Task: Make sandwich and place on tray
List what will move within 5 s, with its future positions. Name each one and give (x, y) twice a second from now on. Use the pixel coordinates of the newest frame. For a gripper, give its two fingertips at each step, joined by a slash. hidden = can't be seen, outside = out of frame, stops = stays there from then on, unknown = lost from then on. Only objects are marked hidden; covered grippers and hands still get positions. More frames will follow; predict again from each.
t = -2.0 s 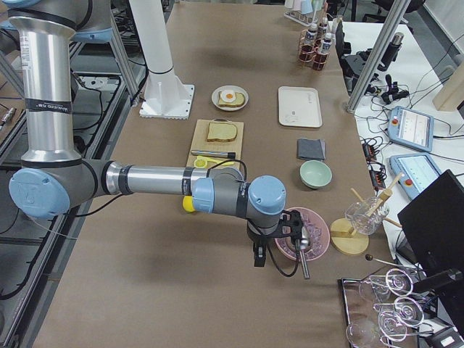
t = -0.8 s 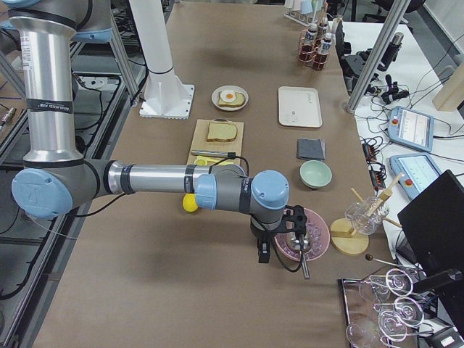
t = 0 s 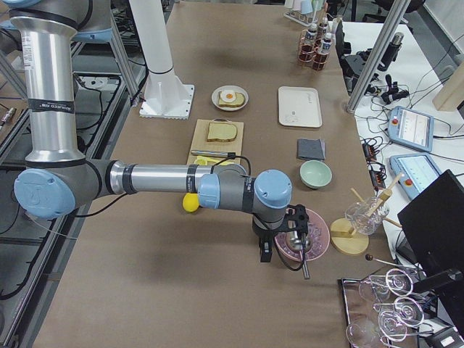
robot's left gripper: outside outside outside outside outside outside outside outside (270, 4)/(269, 9) (271, 16)/(271, 20) (272, 30)/(273, 34)
robot's right gripper: (263, 228)/(264, 256) (263, 228)/(264, 256) (264, 227)/(265, 254) (265, 225)/(267, 253) (268, 224)/(270, 251) (267, 223)/(269, 250) (269, 220)/(271, 247) (273, 213)/(276, 240) (278, 195)/(283, 221) (276, 162)/(279, 185) (272, 148)/(275, 169)

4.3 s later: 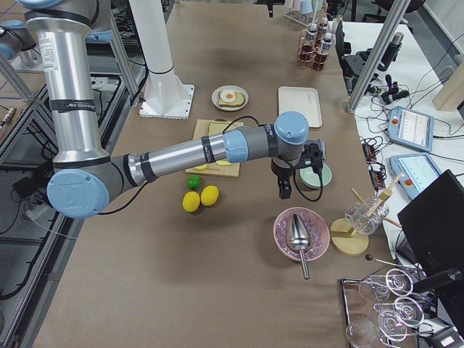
plain bread slice: (222, 132) (222, 132) (222, 132) (222, 132) (222, 132) (222, 132) (222, 132) (222, 132) (222, 131) (224, 124) (226, 110)
robot's left gripper: (270, 12)/(270, 16) (272, 24)/(273, 27) (271, 38)/(273, 42) (271, 40)/(273, 45) stops
robot's right gripper: (278, 175)/(283, 198) (272, 151)/(276, 172) (271, 141)/(272, 161) (258, 129)/(256, 147) (244, 125)/(243, 142) (232, 128)/(231, 142) (223, 129)/(223, 143) (220, 133)/(219, 143) (220, 136)/(220, 139) (221, 128)/(221, 129) (224, 114)/(224, 115)

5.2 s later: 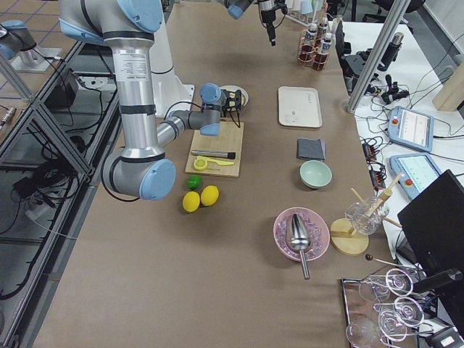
plain bread slice: (228, 104) (229, 101) (230, 99) (231, 97) stops
robot's left gripper: (271, 41)/(273, 46) (271, 41)/(273, 46) (271, 42)/(273, 46) (271, 42)/(273, 47) (272, 42)/(274, 47) (264, 52)/(266, 56) (252, 68)/(253, 72) (240, 79)/(240, 82) (238, 83)/(238, 86) (237, 85)/(237, 88) (232, 88)/(232, 90)
robot's right gripper: (227, 107)/(227, 108) (226, 99)/(226, 99) (228, 96)/(228, 97) (230, 96)/(230, 101) (235, 86)/(235, 102) (244, 87)/(243, 104) (257, 95)/(254, 113) (260, 99)/(256, 117) stops

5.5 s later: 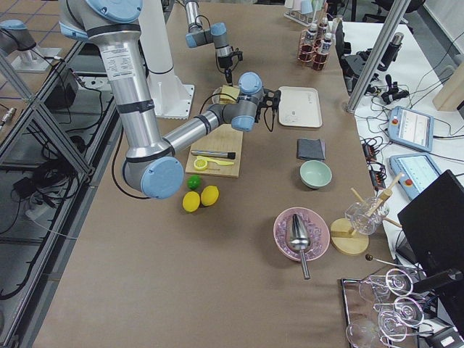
plain bread slice: (231, 94) (250, 91) (269, 89) (289, 87) (295, 90) (300, 93) (303, 95) (303, 97) stops
round white plate: (230, 98) (248, 96) (267, 94) (285, 92) (292, 95) (297, 99) (300, 102) (300, 104) stops
bread slice with fried egg: (231, 99) (249, 97) (267, 95) (285, 93) (291, 96) (297, 100) (299, 102) (299, 105) stops
robot's left gripper: (231, 89)/(231, 89) (235, 84)/(235, 84) (253, 77)/(253, 77) (273, 83)/(273, 83) (287, 88)/(287, 88) (288, 92)/(288, 92) (287, 94)/(287, 94) (288, 95)/(289, 95) (287, 87)/(294, 88) (283, 67)/(291, 68) (273, 41)/(279, 43)
robot's right gripper: (262, 101)/(258, 119) (262, 101)/(258, 119) (262, 105)/(258, 123) (263, 108)/(259, 127) (263, 109)/(260, 127) (264, 109)/(260, 128) (264, 109)/(260, 128) (264, 109)/(260, 128) (264, 108)/(261, 127) (268, 108)/(264, 128) (271, 123)/(268, 143)

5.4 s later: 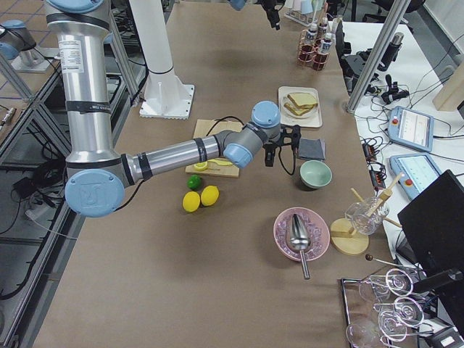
robot's left gripper: (273, 22)/(277, 24) (269, 1)/(270, 7) outside stops
robot's right gripper: (275, 151)/(273, 172) (275, 200)/(280, 223) (263, 234)/(264, 262) (261, 239)/(261, 267) (262, 238)/(262, 266) stops

